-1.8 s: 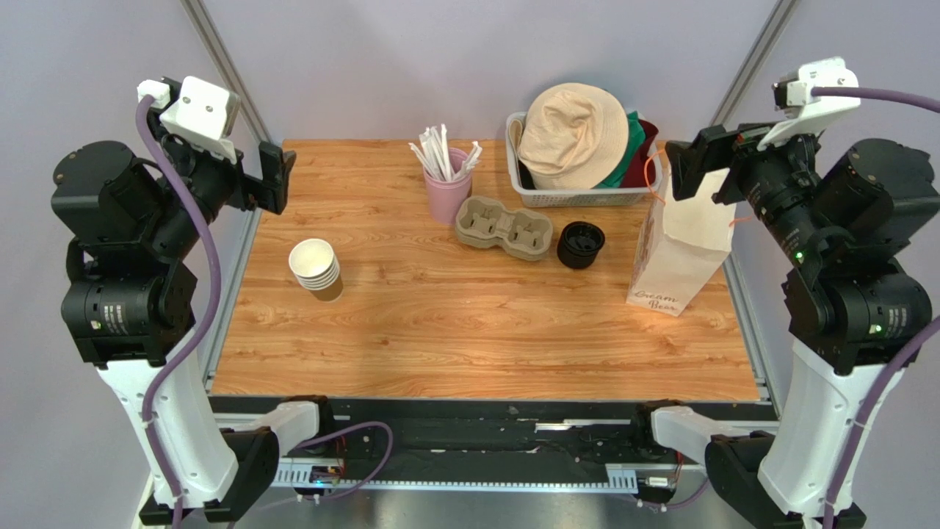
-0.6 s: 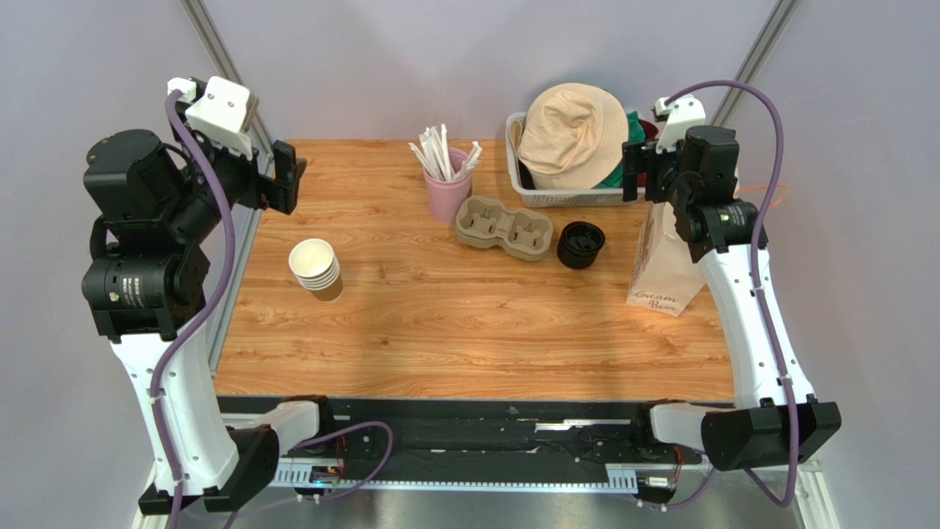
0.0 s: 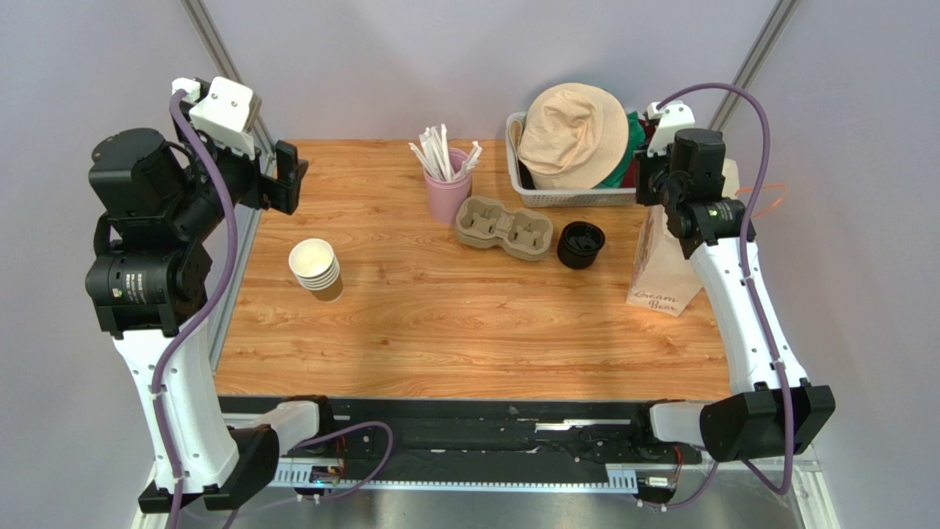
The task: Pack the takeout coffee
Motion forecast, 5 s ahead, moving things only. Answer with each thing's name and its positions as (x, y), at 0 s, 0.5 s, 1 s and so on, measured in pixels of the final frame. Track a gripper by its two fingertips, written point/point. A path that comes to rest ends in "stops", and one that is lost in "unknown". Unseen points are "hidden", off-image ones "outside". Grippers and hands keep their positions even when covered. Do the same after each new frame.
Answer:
printed paper bag: (681, 242) (651, 240) (668, 176) (560, 200) (452, 237) (430, 227) (418, 218) stops
robot's left gripper: (246, 137)/(305, 160) (247, 137)/(306, 160) (250, 136)/(308, 160) (202, 133)/(270, 145) (142, 168)/(215, 165) (146, 170)/(218, 166) (153, 168)/(223, 166) (167, 170)/(234, 170) (184, 166)/(249, 169) (200, 164)/(263, 169) (205, 172)/(267, 178)
robot's right gripper: (637, 178)/(643, 177) (665, 150)/(665, 150) (702, 95)/(702, 95) (554, 106)/(554, 106) (436, 145)/(436, 144) (411, 152)/(412, 152) (364, 200)/(383, 178) (348, 207)/(379, 167) (497, 113)/(542, 95) (500, 203)/(532, 200) (497, 233)/(521, 236)

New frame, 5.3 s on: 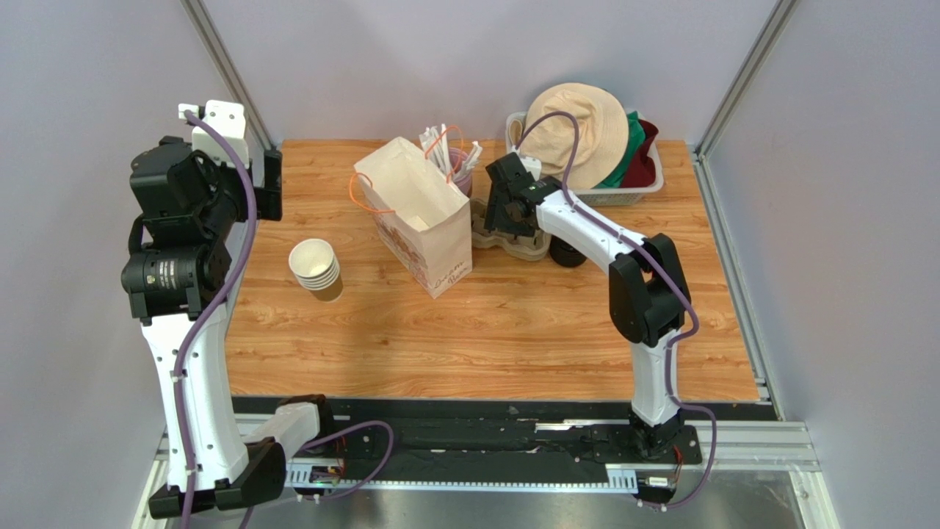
cardboard cup carrier: (504, 228) (504, 228) (504, 228) (504, 227) (505, 219) (511, 205) (507, 215) (506, 217) (507, 210) (522, 187) (558, 148)
robot's left gripper: (211, 174)/(272, 180) (214, 174)/(274, 181) (217, 175)/(276, 182) (219, 174)/(278, 182) (221, 174)/(280, 182) (225, 173)/(283, 182) (226, 173)/(284, 182) (226, 173)/(284, 182) (226, 173)/(284, 182) (230, 173)/(287, 182) (256, 173)/(309, 187)
robot's right gripper: (494, 228)/(517, 232) (497, 223)/(518, 227) (494, 217)/(514, 221) (501, 220)/(509, 221) (504, 216)/(508, 217) (508, 197)/(512, 198) (505, 210)/(509, 210) (504, 216)/(510, 217) (504, 213)/(505, 213) (505, 200)/(506, 200) (560, 148)/(561, 148)

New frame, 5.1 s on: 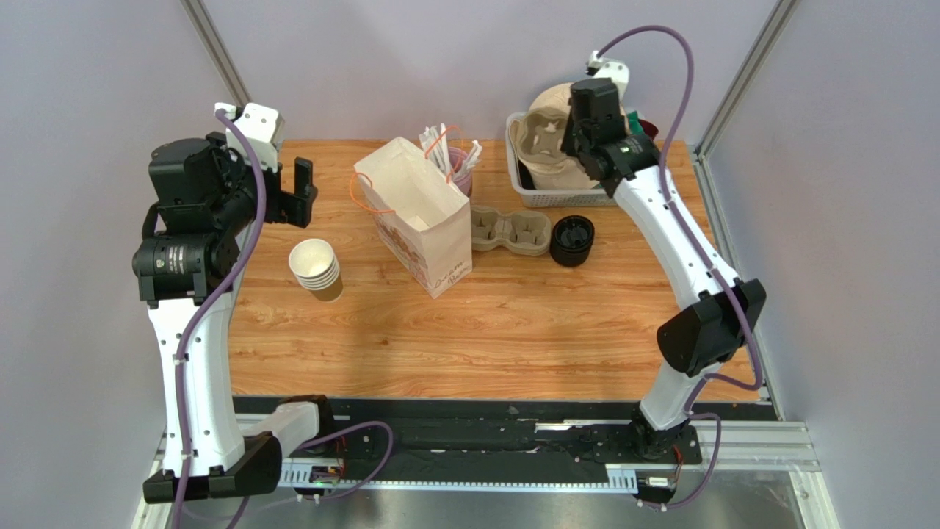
printed paper bag: (417, 217) (417, 217) (417, 217) (417, 217) (417, 217) (421, 223) (406, 255) (451, 266) (469, 305) stops
cardboard cup carrier: (564, 141) (608, 110) (612, 104) (605, 110) (599, 116) (571, 134) (555, 154) (518, 225) (485, 265) (473, 277) (468, 283)
robot's left gripper: (263, 173)/(315, 189) (309, 174)/(354, 193) (339, 191)/(359, 198) (348, 187)/(367, 194) (361, 190)/(361, 190) (374, 182)/(374, 182) (386, 182)/(386, 182) (418, 209)/(418, 209) (422, 240)/(422, 240) (417, 248)/(417, 248) (416, 247)/(416, 247)
robot's right gripper: (577, 137)/(579, 137) (623, 104)/(625, 104) (629, 96)/(632, 96) (624, 105)/(626, 105) (616, 108)/(618, 108) (587, 123)/(589, 122) (568, 139)/(570, 138) (517, 208)/(518, 205) (484, 256)/(484, 253) (470, 266)/(471, 264) (465, 277)/(466, 276)

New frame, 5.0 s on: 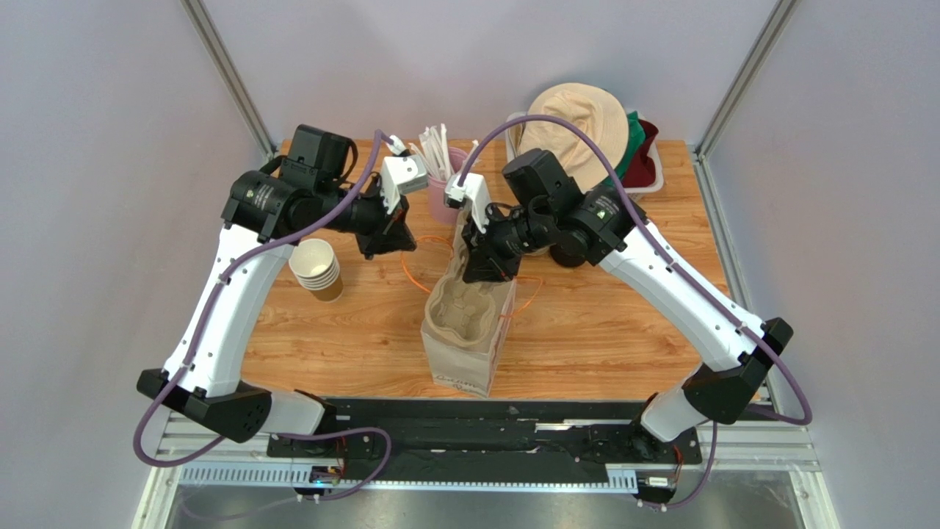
cardboard cup carrier: (468, 282) (468, 290) (469, 286) (474, 274) (475, 278) (478, 288) (481, 295) (486, 298) (488, 301) stops
robot's left gripper: (416, 247)/(416, 247) (414, 246)/(414, 246) (413, 246)/(413, 246) (413, 247)/(413, 247) (413, 247)/(413, 247) (413, 247)/(413, 247) (414, 242)/(414, 242) (404, 252)/(404, 252) (396, 235)/(396, 235) stops
robot's right gripper: (465, 277)/(466, 276) (464, 287)/(465, 285) (471, 278)/(472, 276) (472, 270)/(473, 269) (475, 272)/(476, 271) (484, 277)/(485, 275) (480, 290)/(480, 288) (487, 295)/(488, 294) (488, 298)/(489, 296) (487, 304)/(488, 302) (489, 308)/(492, 295)

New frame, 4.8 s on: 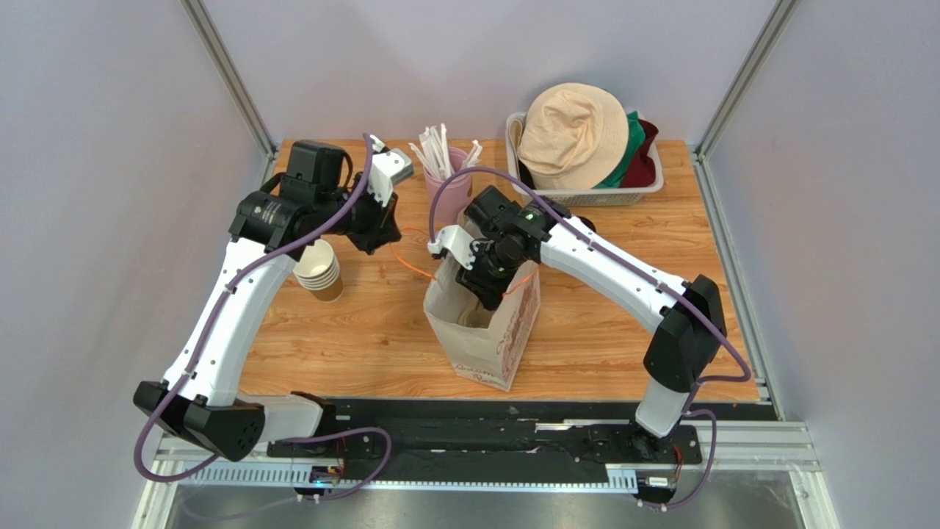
printed paper bag: (483, 303) (484, 304) (481, 302) (477, 297) (475, 294) (473, 290) (465, 281) (449, 288) (436, 270) (448, 301) (448, 309)
cardboard cup carrier: (485, 307) (487, 310) (489, 309) (481, 307) (477, 306) (475, 302) (467, 294) (452, 295) (429, 275) (442, 290) (441, 298)
robot's left gripper: (399, 236)/(399, 236) (401, 236)/(401, 236) (406, 232)/(406, 232) (409, 222)/(409, 222) (411, 219)/(411, 219) (414, 207)/(414, 207) (401, 178)/(401, 178) (399, 238)/(399, 238) (401, 183)/(401, 183) (424, 226)/(424, 226) (421, 247)/(421, 247)
robot's right gripper: (488, 308)/(491, 298) (488, 313)/(494, 291) (481, 281)/(495, 239) (511, 243)/(532, 192) (531, 298)/(533, 251) (525, 283)/(525, 283) (525, 248)/(525, 248) (517, 305)/(517, 305) (519, 311)/(519, 311) (534, 381)/(534, 381) (535, 387)/(535, 387)

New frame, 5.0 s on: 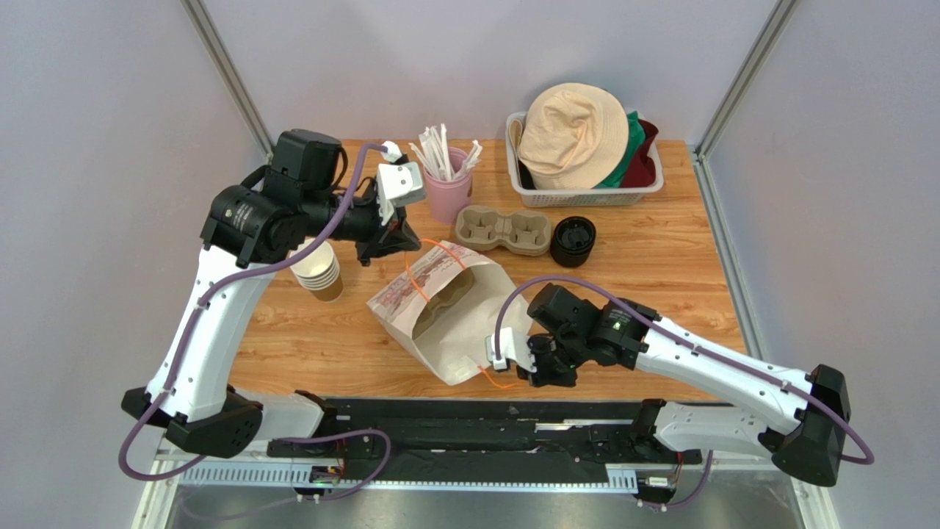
printed paper bag: (448, 310) (431, 274) (421, 257) (397, 248) (364, 218) (352, 187) (350, 167) (380, 155) (369, 172) (342, 167) (332, 170)
cardboard cup carrier: (441, 298) (423, 281) (420, 272) (407, 264) hidden hidden hidden hidden hidden hidden hidden
robot's left gripper: (420, 245)/(420, 245) (400, 197)/(400, 197) (367, 177)/(367, 177) (324, 177)/(324, 177) (314, 163)/(314, 163) (304, 115)/(304, 115) (315, 97)/(315, 97) (323, 76)/(323, 76) (288, 116)/(288, 116) (266, 97)/(270, 97) (253, 100)/(294, 104)
robot's right gripper: (535, 386)/(535, 386) (504, 333)/(506, 304) (504, 271)/(522, 227) (519, 250)/(546, 207) (519, 242)/(548, 200) (522, 235)/(554, 195) stops

